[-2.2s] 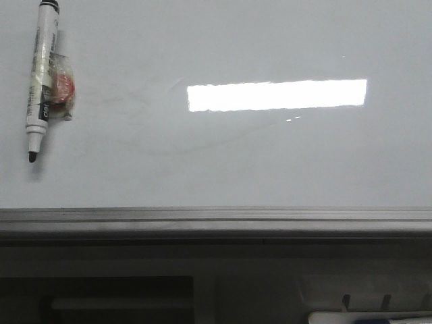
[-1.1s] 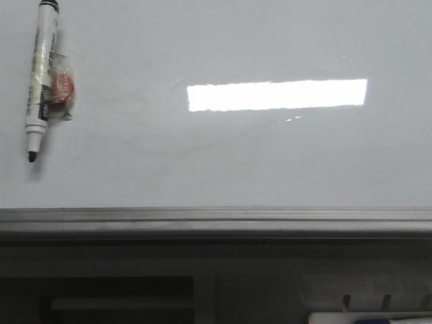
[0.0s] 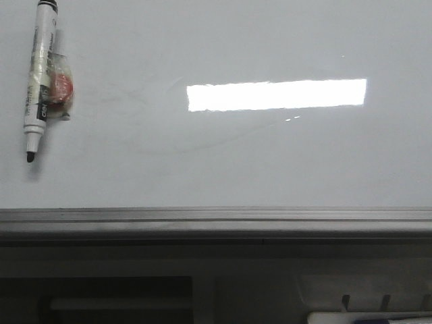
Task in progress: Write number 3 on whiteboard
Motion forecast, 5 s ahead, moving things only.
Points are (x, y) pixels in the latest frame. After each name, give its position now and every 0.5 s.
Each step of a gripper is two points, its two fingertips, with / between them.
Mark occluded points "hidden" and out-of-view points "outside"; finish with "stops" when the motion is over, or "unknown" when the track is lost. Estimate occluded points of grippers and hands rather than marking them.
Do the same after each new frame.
white marker with taped red magnet: (46, 81) (46, 81) (46, 81) (46, 81) (47, 81) (60, 86) (89, 94) (118, 87) (127, 88) (130, 88) (141, 62)
left gripper: outside outside outside outside (57, 113)/(24, 111) (80, 123)/(51, 123) (81, 146)/(66, 132) (93, 146)/(78, 120) (104, 144)/(89, 113) (100, 140)/(86, 110) (70, 106)/(55, 80)
right gripper: outside outside outside outside outside outside outside (342, 79)/(359, 57) (185, 104)/(205, 81) (126, 74)/(148, 63) (142, 48)/(163, 40)

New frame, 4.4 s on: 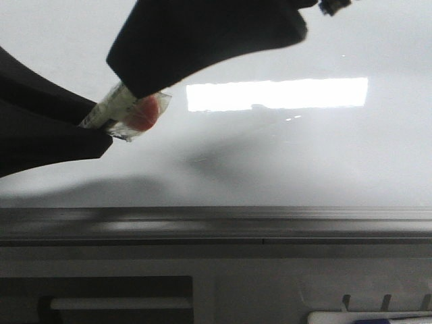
white marker with taped red magnet: (128, 93) (139, 67) (149, 41) (159, 15) (173, 0) (195, 1) (204, 9) (217, 35) (235, 61) (178, 94) (140, 68)
left gripper: (106, 146)/(92, 115) (76, 113)/(61, 86) (46, 79)/(31, 56) (16, 46)/(0, 27) (2, 23)/(0, 7) (1, 23)/(0, 7) (1, 23)/(0, 7) (1, 23)/(0, 7) (1, 22)/(0, 7) (1, 22)/(0, 7) (62, 80)/(34, 24)
right gripper: (123, 79)/(145, 67) (139, 53)/(160, 45) (155, 27)/(175, 22) (171, 1)/(190, 0) outside outside outside (227, 18)/(242, 11) (246, 46)/(260, 37) (184, 82)/(198, 72) (148, 54)/(165, 46)

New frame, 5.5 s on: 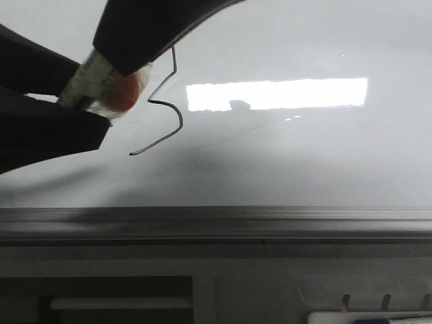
white marker with taped red magnet: (103, 74) (96, 66) (57, 46) (26, 75) (44, 108) stops
left gripper: (104, 134)/(76, 78) (94, 119)/(66, 87) (65, 95)/(43, 82) (44, 112)/(20, 95) (60, 138)/(17, 73) (69, 120)/(17, 59) outside outside outside outside outside
right gripper: (109, 60)/(131, 51) (101, 50)/(124, 41) (63, 14)/(91, 5) outside outside outside outside outside outside outside outside

